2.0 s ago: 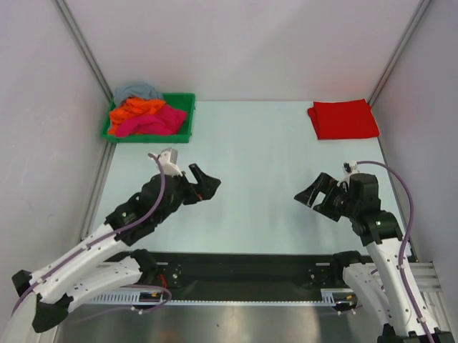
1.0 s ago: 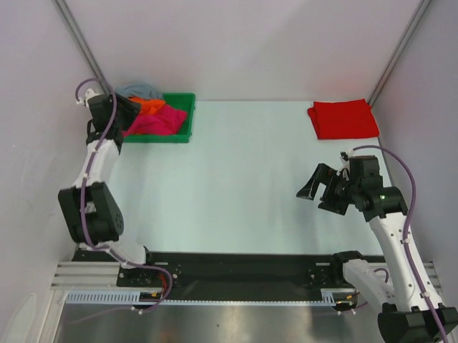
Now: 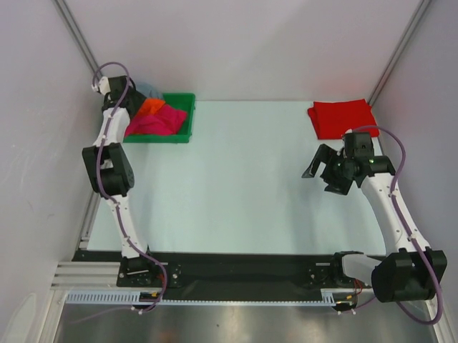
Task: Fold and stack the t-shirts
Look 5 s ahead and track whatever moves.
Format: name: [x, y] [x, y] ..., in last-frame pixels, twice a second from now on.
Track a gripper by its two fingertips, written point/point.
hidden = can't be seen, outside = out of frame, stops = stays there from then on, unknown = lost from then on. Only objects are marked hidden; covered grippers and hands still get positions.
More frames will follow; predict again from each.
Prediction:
orange t-shirt: [135, 114] [135, 114] [138, 108] [155, 88] [210, 109] [242, 195] [234, 239] [233, 242] [234, 241] [238, 236] [247, 227]
pink t-shirt: [155, 122] [155, 122] [155, 122] [155, 123] [156, 129] [156, 133] stops
grey t-shirt: [137, 96] [137, 96] [138, 97] [139, 101] [136, 106] [134, 109] stops
robot's left gripper: [135, 112]/[143, 100] [135, 106]/[141, 96] [140, 94]/[140, 94] [153, 25]/[153, 25] outside [205, 132]/[205, 132] [182, 184]/[187, 182] [175, 197]/[187, 193] [195, 220]/[203, 218] [203, 214]/[212, 212] [215, 213]/[226, 213]
robot's right gripper: [304, 176]/[325, 188] [304, 177]/[325, 189] [305, 176]/[326, 188] [306, 177]/[327, 188] [302, 185]/[323, 196] [295, 192]/[316, 200] [289, 202]/[309, 209] [265, 248]/[283, 243] [257, 243]/[265, 242] [272, 187]/[272, 187] [295, 169]/[309, 174]

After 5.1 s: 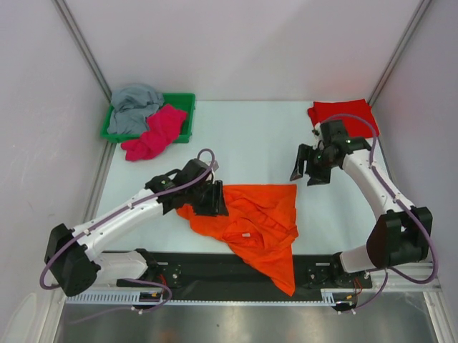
orange t-shirt: [249, 224] [249, 224] [249, 224] [251, 220] [265, 199] [282, 175] [242, 197] stops
robot's left gripper: [217, 215]/[228, 214] [210, 238]/[224, 234] [216, 237]/[229, 233] [223, 229]/[223, 229] [272, 156]/[272, 156] [264, 113]/[264, 113] [168, 130]/[185, 127] [238, 224]/[248, 228] [256, 247]/[262, 251] [255, 248]/[261, 251] [250, 249]/[256, 252]
robot's right gripper: [291, 179]/[307, 183] [271, 236]/[290, 234] [271, 239]/[287, 237] [275, 240]/[277, 240] [291, 184]/[291, 184] [278, 178]/[278, 178] [227, 183]/[237, 183] [295, 210]/[307, 214] [303, 213]/[314, 217] [303, 219]/[315, 223] [302, 220]/[313, 224]

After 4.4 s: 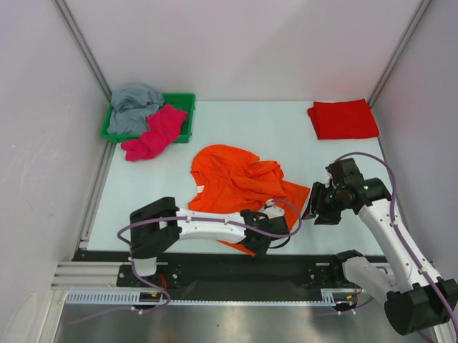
orange t-shirt: [242, 197] [241, 195] [240, 194] [240, 189] [236, 185] [230, 184] [230, 188] [230, 192] [230, 192] [228, 187] [232, 190]
robot's left gripper: [255, 248]/[261, 251] [251, 249]/[257, 252] [250, 249]/[250, 249] [214, 226]/[214, 226] [171, 160]/[171, 160] [142, 141]/[142, 141] [181, 159]/[181, 159] [186, 156]/[186, 156] [178, 156]/[178, 156] [167, 146]/[167, 146] [192, 148]/[192, 148]
robot's right gripper: [303, 218]/[315, 222] [303, 220]/[314, 224] [294, 223]/[307, 227] [276, 223]/[285, 225] [272, 208]/[272, 208] [286, 199]/[286, 199] [290, 177]/[300, 178] [267, 222]/[278, 222] [270, 219]/[270, 219] [280, 197]/[283, 197] [278, 189]/[290, 189]

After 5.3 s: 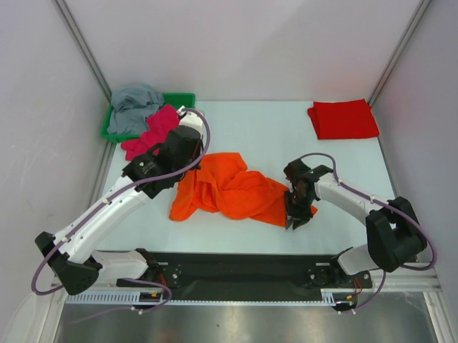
orange t-shirt: [232, 190] [229, 188] [228, 185] [228, 185] [228, 186] [228, 186] [228, 186] [228, 186] [227, 185] [226, 183] [221, 166]
robot's left gripper: [193, 151]/[193, 151] [182, 151]/[182, 151] [177, 140]/[177, 140] [177, 140]/[177, 140] [180, 144]/[180, 144] [181, 145]/[181, 145] [181, 145]/[181, 145] [180, 146]/[180, 146] [180, 146]/[180, 146] [175, 144]/[175, 144] [127, 105]/[127, 105]
robot's right gripper: [286, 227]/[292, 227] [282, 222]/[282, 222] [275, 189]/[280, 190] [277, 199]/[283, 199] [275, 204]/[279, 205] [277, 206]/[283, 207] [278, 204]/[285, 206] [277, 201]/[282, 202] [284, 200]/[284, 200] [287, 195]/[287, 195] [320, 131]/[320, 131]

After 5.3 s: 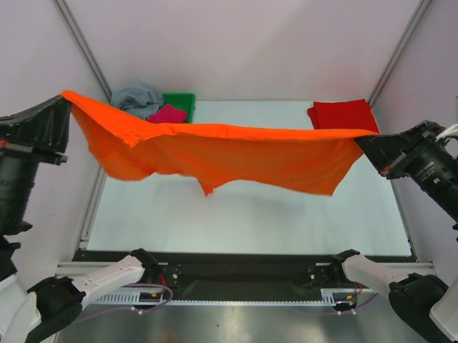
orange t-shirt: [217, 151] [233, 177] [252, 100] [258, 113] [259, 156] [259, 174] [256, 164] [247, 145] [232, 126] [200, 183] [240, 207]
robot's left gripper: [70, 90]/[70, 90] [164, 60]/[164, 60] outside [173, 51]/[173, 51] [193, 175]/[193, 175] [201, 212]/[201, 212] [198, 211]/[198, 211] [185, 128]/[185, 128] [156, 63]/[156, 63] [7, 135]/[7, 135] [208, 98]/[208, 98]
robot's right gripper: [356, 133]/[356, 133] [317, 106]/[317, 106] [333, 66]/[333, 66] [329, 119]/[329, 119] [334, 202]/[334, 202] [336, 223]/[336, 223] [334, 221]/[334, 221] [341, 146]/[341, 146] [350, 110]/[350, 110] [384, 146]/[384, 146] [336, 152]/[336, 152]

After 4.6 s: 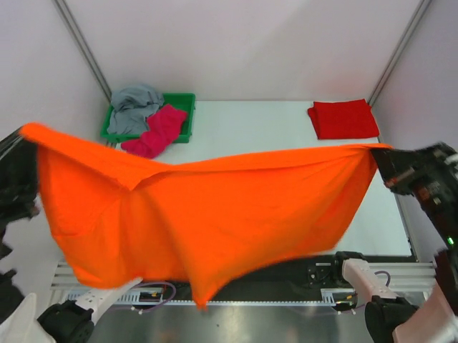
orange t-shirt: [197, 211] [255, 206] [277, 198] [276, 192] [276, 189] [245, 155] [228, 161] [215, 178] [212, 153] [207, 159] [194, 203]
robot's left gripper: [40, 116]/[40, 116] [217, 126]/[217, 126] [224, 116]/[224, 116] [227, 115]/[227, 115] [225, 114]/[225, 114] [189, 82]/[189, 82] [108, 110]/[108, 110] [76, 109]/[76, 109] [109, 59]/[109, 59] [59, 79]/[59, 79] [28, 120]/[28, 120]
robot's right gripper: [374, 144]/[374, 144] [330, 163]/[330, 163] [326, 155]/[326, 155] [335, 139]/[335, 139] [340, 132]/[340, 132] [322, 124]/[322, 124] [344, 140]/[344, 140] [339, 141]/[339, 141] [325, 92]/[325, 92] [341, 102]/[341, 102] [343, 139]/[343, 139]

